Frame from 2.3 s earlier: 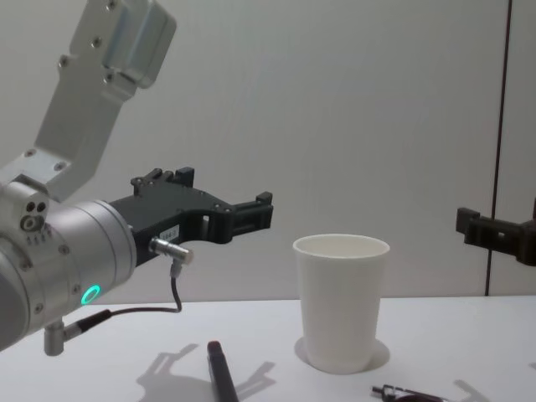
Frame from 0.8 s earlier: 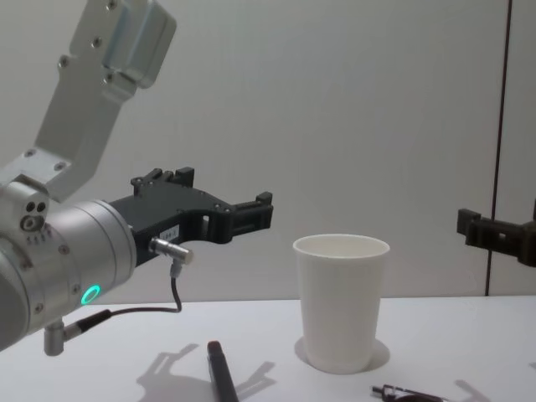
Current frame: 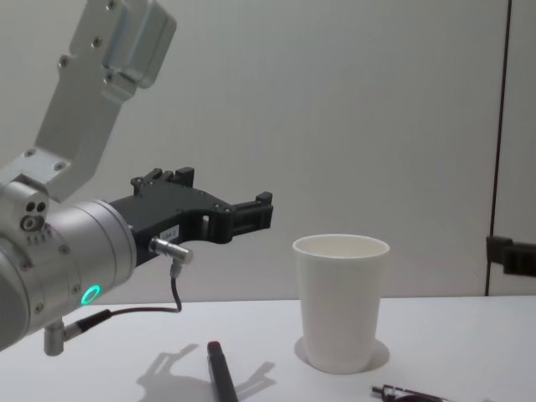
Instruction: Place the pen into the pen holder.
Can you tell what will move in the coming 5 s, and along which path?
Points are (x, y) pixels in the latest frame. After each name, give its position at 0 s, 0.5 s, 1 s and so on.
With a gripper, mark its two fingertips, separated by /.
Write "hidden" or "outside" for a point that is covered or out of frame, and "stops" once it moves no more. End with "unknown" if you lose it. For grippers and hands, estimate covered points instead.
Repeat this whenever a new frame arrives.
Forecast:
black ballpoint pen: (432, 400) (432, 400) (432, 400) (432, 400) (432, 400) (432, 400) (432, 400) (432, 400) (435, 400) (445, 398) (449, 392)
right gripper: (492, 249)/(534, 233) (488, 308)/(534, 282) (482, 363)/(534, 326) (466, 390)/(520, 346) (448, 400)/(501, 363) (438, 400)/(487, 372) (431, 400)/(474, 377) (427, 400)/(464, 383) (432, 400)/(457, 384) (440, 398)/(450, 384) (441, 387)/(450, 377)

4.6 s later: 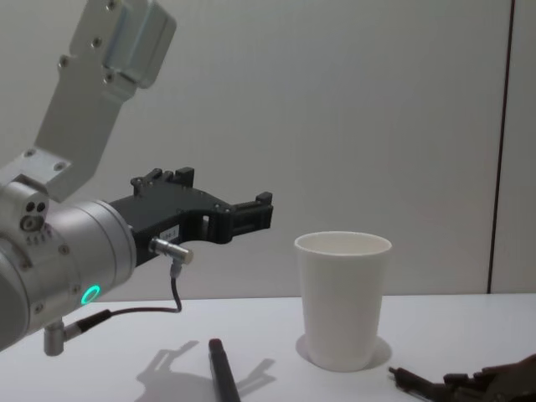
black ballpoint pen: (448, 397) (450, 391) (477, 315) (509, 202) (510, 144) (472, 149) (429, 152) (397, 150) (367, 155) (344, 168) (331, 185)
right gripper: (441, 395)/(449, 384) (441, 385)/(451, 375) (462, 306)/(472, 298) (495, 185)/(506, 181) (493, 119)/(507, 117) (452, 123)/(467, 120) (410, 126)/(425, 123) (379, 126)/(394, 122) (351, 132)/(366, 128) (328, 146)/(342, 141) (314, 163)/(328, 159)

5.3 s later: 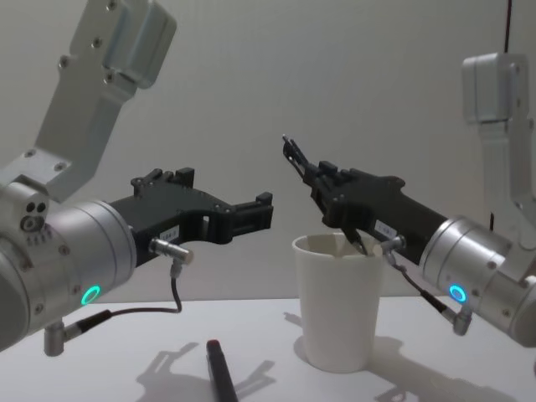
black ballpoint pen: (326, 196) (322, 235) (317, 274) (317, 282) stops
left gripper: (188, 175)/(266, 200) (188, 175)/(266, 200) (188, 175)/(266, 200) (188, 175)/(266, 200) (188, 175)/(266, 200) (188, 175)/(266, 200) (188, 175)/(266, 200) (188, 175)/(266, 200) (188, 175)/(266, 200) (186, 181)/(266, 205) (180, 210)/(263, 233)
right gripper: (308, 175)/(322, 170) (296, 183)/(324, 174) (285, 191)/(326, 178) (282, 190)/(340, 174) (318, 176)/(381, 166) (360, 180)/(427, 172) (401, 197)/(472, 188) (439, 212)/(513, 202) (461, 219)/(534, 209) stops

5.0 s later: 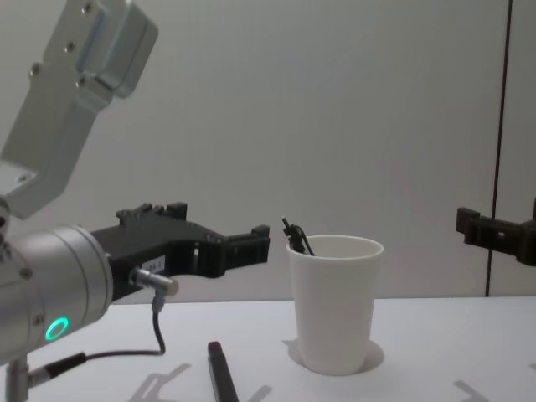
left gripper: (180, 210)/(263, 233) (192, 263)/(276, 284) (204, 312)/(290, 331) (208, 346)/(295, 364) (202, 359)/(290, 380) (199, 364)/(287, 388) (199, 370)/(286, 396) (191, 376)/(278, 400) (186, 379)/(270, 399) (186, 380)/(265, 398) (187, 379)/(258, 396)

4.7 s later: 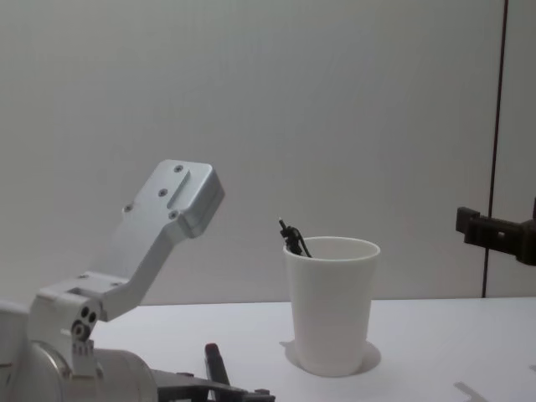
black marker with red ends: (223, 383) (223, 383) (220, 384) (215, 381) (201, 353) (180, 296) (162, 215) (175, 156) (211, 127) (266, 157) (321, 188)
left gripper: (187, 380)/(263, 398) (188, 379)/(255, 395) (198, 381)/(239, 391) (203, 377)/(227, 385) (192, 346)/(217, 353) (170, 289)/(194, 295) (148, 210)/(173, 216) (159, 152)/(185, 157) (194, 124)/(220, 129) (249, 154)/(273, 160) (303, 183)/(325, 192)

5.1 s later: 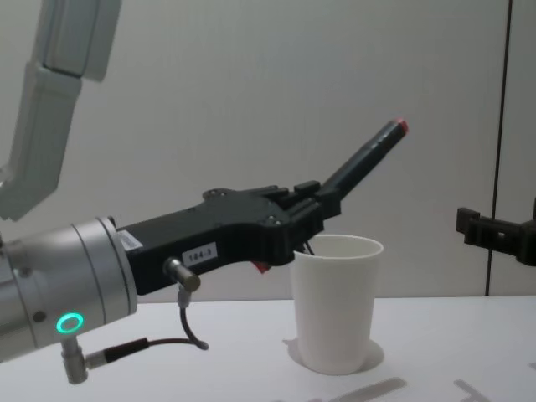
black marker with red ends: (332, 194) (347, 198) (355, 198) stops
left gripper: (314, 189)/(336, 199) (329, 192)/(350, 203) (337, 192)/(357, 203) stops
right gripper: (461, 219)/(534, 209) (461, 219)/(534, 209) (462, 219)/(534, 210) (470, 211)/(534, 208) (475, 183)/(534, 197) (447, 163)/(501, 194) (414, 148)/(462, 196) (379, 141)/(423, 205) (347, 139)/(387, 211) (335, 137)/(374, 214) (343, 132)/(379, 210)

